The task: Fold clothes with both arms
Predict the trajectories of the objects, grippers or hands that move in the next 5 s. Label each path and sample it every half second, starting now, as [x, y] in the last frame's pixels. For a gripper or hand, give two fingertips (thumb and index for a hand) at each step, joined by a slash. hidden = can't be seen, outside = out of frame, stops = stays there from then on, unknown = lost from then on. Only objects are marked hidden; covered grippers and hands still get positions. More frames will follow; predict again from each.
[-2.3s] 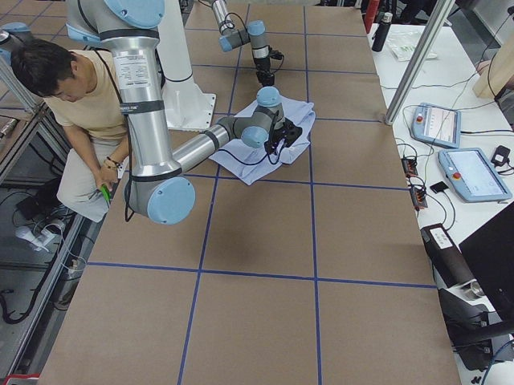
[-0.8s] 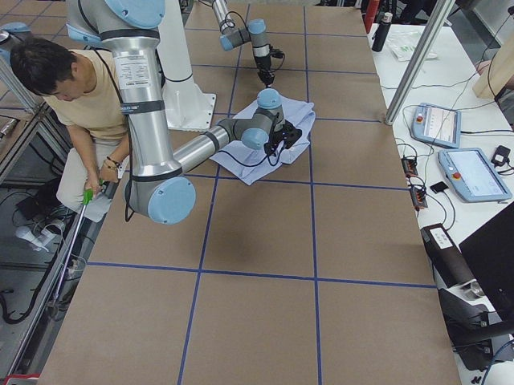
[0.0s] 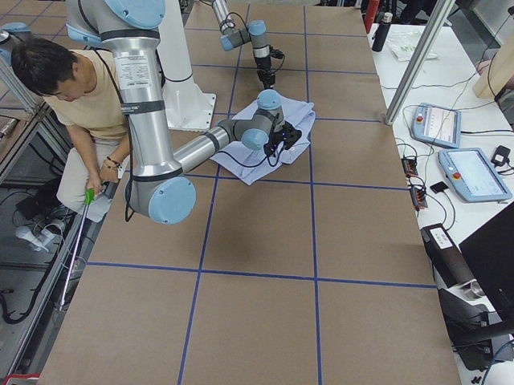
light blue shirt: [267, 135] [267, 134] [268, 134] [268, 133] [282, 124] [296, 116] stops
hand on the left: [96, 191]/[91, 195] [96, 191]/[92, 195] [97, 190]/[93, 195] [98, 190]/[94, 195] [102, 188]/[99, 193] [107, 185]/[104, 191] [105, 184]/[101, 190] [103, 184]/[98, 189] [95, 185]/[90, 189] [93, 187]/[88, 192] [92, 188]/[87, 192]
hand on the right: [100, 180]/[104, 185] [100, 179]/[104, 185] [100, 179]/[105, 185] [100, 179]/[105, 185] [102, 178]/[108, 186] [103, 178]/[110, 186] [101, 177]/[107, 185] [98, 176]/[104, 185] [92, 176]/[97, 186] [90, 178]/[95, 189] [89, 179]/[94, 190]
robot's left gripper: [267, 90]/[271, 92] [267, 92]/[271, 93] [269, 93]/[269, 93] [277, 88]/[278, 88] [316, 82]/[316, 82] [340, 85]/[340, 85] [344, 86]/[347, 88] [338, 73]/[340, 75] stops
robot's right gripper: [288, 142]/[275, 156] [288, 142]/[274, 156] [288, 142]/[274, 156] [288, 142]/[274, 156] [288, 139]/[275, 153] [289, 129]/[276, 143] [285, 122]/[274, 137] [275, 119]/[263, 133] [259, 117]/[246, 129] [249, 119]/[236, 131] [248, 121]/[235, 132]

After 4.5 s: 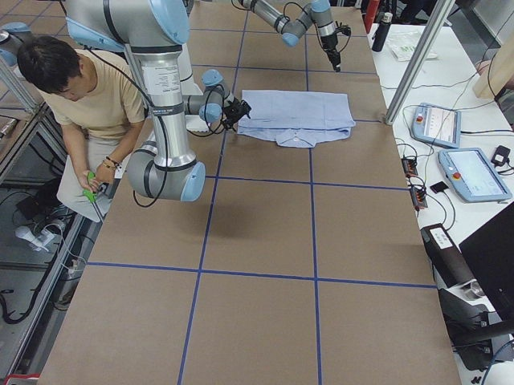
hand on the left: [92, 187]/[88, 192] [92, 188]/[87, 192] [94, 186]/[89, 191] [97, 185]/[93, 190] [104, 185]/[100, 190] [107, 185]/[103, 191] [103, 186]/[99, 192] [98, 187]/[93, 192] [96, 188]/[91, 193] stops
hand on the right: [90, 178]/[95, 189] [89, 179]/[94, 190] [92, 178]/[97, 188] [95, 177]/[100, 187] [98, 177]/[105, 185] [101, 177]/[108, 185] [99, 177]/[105, 185] stops
robot's right gripper: [249, 119]/[236, 131] [248, 121]/[235, 132] [247, 123]/[237, 131] [243, 125]/[243, 126] [245, 123]/[245, 123] [250, 111]/[243, 117] [248, 109]/[240, 121] [241, 116]/[241, 125] [245, 121]/[248, 125] stops

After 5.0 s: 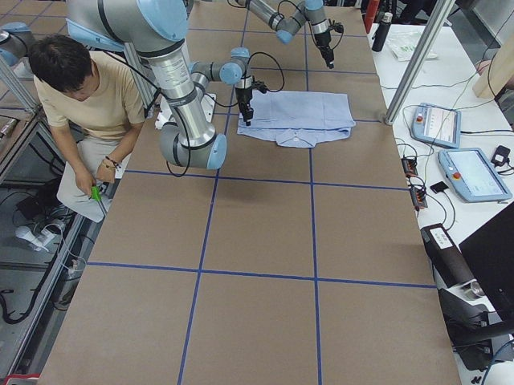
hand on the left: [96, 188]/[91, 197] [98, 187]/[94, 195] [101, 187]/[97, 194] [102, 185]/[98, 192] stops
robot's right gripper: [246, 123]/[248, 126] [248, 126]/[248, 126] [242, 133]/[242, 133] [238, 133]/[238, 134] [243, 131]/[247, 137] [252, 134]/[257, 141] [258, 137]/[264, 145] [266, 122]/[271, 130] [270, 121]/[275, 129] [267, 124]/[272, 132] [266, 129]/[271, 137]

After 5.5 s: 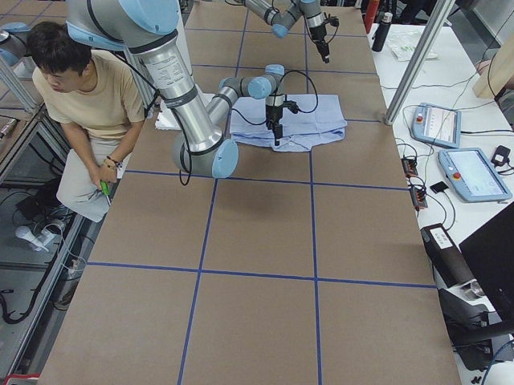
robot's right gripper: [270, 138]/[276, 145] [269, 144]/[276, 152] [268, 141]/[271, 150] [259, 128]/[255, 138] [257, 118]/[245, 129] [256, 123]/[241, 133] [252, 128]/[237, 138] [250, 132]/[235, 141] [247, 134]/[236, 141] [244, 136]/[240, 139] [242, 135]/[241, 135]

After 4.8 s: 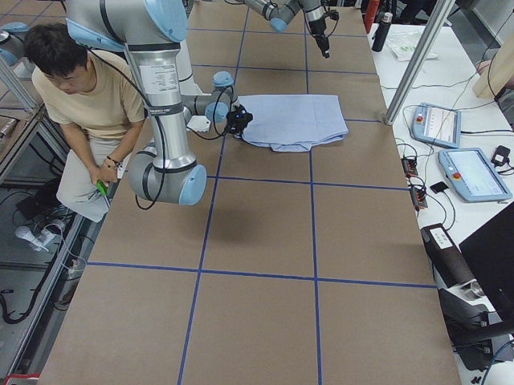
light blue shirt: [290, 122] [289, 122] [288, 121] [288, 121] [288, 121] [288, 121] [288, 119] [289, 117] [297, 118] [306, 119] [314, 120]
hand on the left: [102, 181]/[98, 187] [100, 182]/[96, 188] [98, 182]/[94, 189] [96, 183]/[92, 191] [89, 188]/[85, 197] [81, 193]/[78, 203] [83, 191]/[79, 199] stops
robot's left gripper: [325, 56]/[327, 58] [312, 56]/[316, 57] [274, 72]/[278, 72] [243, 87]/[247, 88] [233, 96]/[238, 97] [235, 98]/[235, 98] [234, 88]/[234, 88] [255, 71]/[255, 71] [293, 69]/[294, 69] [318, 80]/[319, 80] [331, 84]/[333, 84]
robot's right gripper: [242, 136]/[242, 137] [240, 131]/[240, 131] [237, 129]/[237, 130] [237, 129]/[237, 129] [237, 129]/[237, 129] [237, 128]/[237, 128] [237, 126]/[237, 127] [253, 116]/[252, 117] [289, 115]/[288, 116] [317, 127]/[317, 128] [341, 127]/[336, 132]

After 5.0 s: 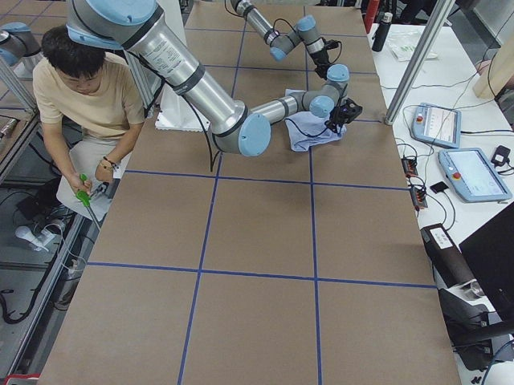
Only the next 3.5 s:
hand on the left: [85, 188]/[80, 196] [87, 184]/[82, 190] [93, 173]/[88, 180] [100, 162]/[95, 169] [104, 156]/[99, 163] outside outside outside
robot's left gripper: [331, 85]/[332, 85] [330, 79]/[341, 78] [325, 68]/[329, 72] [321, 43]/[317, 49] [316, 18]/[309, 24] outside/[307, 5] outside/[305, 2] outside/[303, 2]
robot's right gripper: [338, 128]/[333, 132] [357, 120]/[345, 133] [355, 136]/[348, 151] [355, 179]/[357, 197] [335, 215]/[341, 238] [317, 236]/[324, 261] stops

